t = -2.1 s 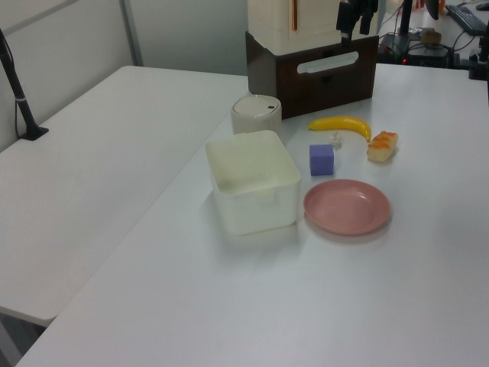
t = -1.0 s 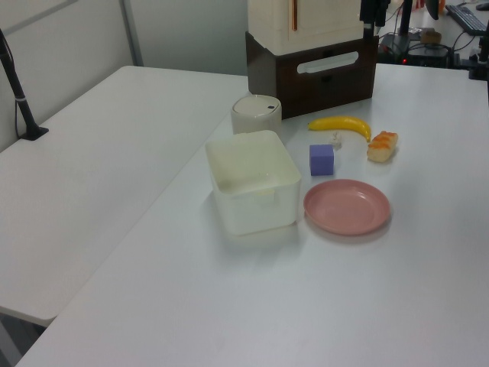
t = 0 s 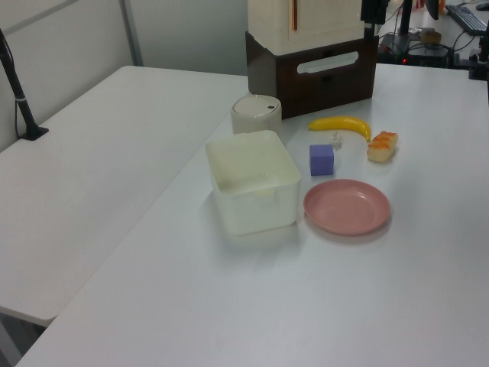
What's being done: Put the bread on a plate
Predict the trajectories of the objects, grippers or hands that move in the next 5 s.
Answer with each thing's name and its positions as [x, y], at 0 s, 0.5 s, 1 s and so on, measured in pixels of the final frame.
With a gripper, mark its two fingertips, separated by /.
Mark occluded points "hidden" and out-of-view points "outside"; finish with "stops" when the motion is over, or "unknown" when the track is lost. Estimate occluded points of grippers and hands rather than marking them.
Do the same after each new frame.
gripper: [379, 25]/[368, 38] [377, 25]/[366, 38] [377, 24]/[369, 40] [384, 23]/[378, 43] [388, 41]/[387, 61] [388, 56]/[392, 74] [381, 79]/[388, 100] [385, 99]/[396, 120] [384, 111]/[397, 132] [386, 123]/[401, 142] [393, 134]/[395, 138]

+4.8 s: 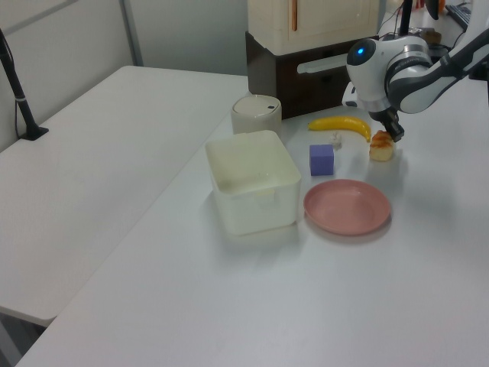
toasted bread roll: [382, 145] [379, 144] [371, 143] [362, 157] [358, 185] [344, 196] [344, 201] stops
gripper: [391, 131]/[397, 140] [394, 135]/[394, 137] [386, 133]/[387, 134] [376, 145]/[377, 146] [374, 172]/[375, 174] [361, 184]/[362, 185] [355, 178]/[362, 191] [344, 136]/[352, 162] [358, 37]/[347, 48] [377, 16]/[363, 24] [388, 8]/[375, 16]

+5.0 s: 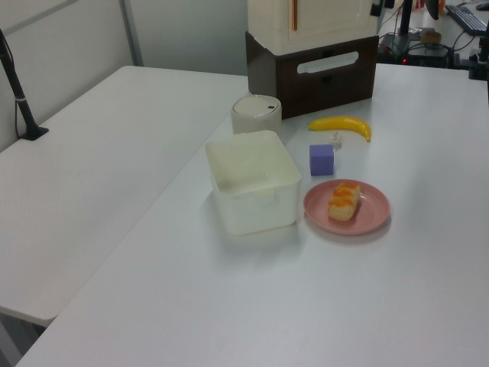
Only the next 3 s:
gripper: [387, 8]/[374, 17] [377, 39]/[363, 48] [377, 39]/[363, 48] [375, 36]/[359, 45] [373, 34]/[357, 41] [367, 40]/[351, 47] unknown

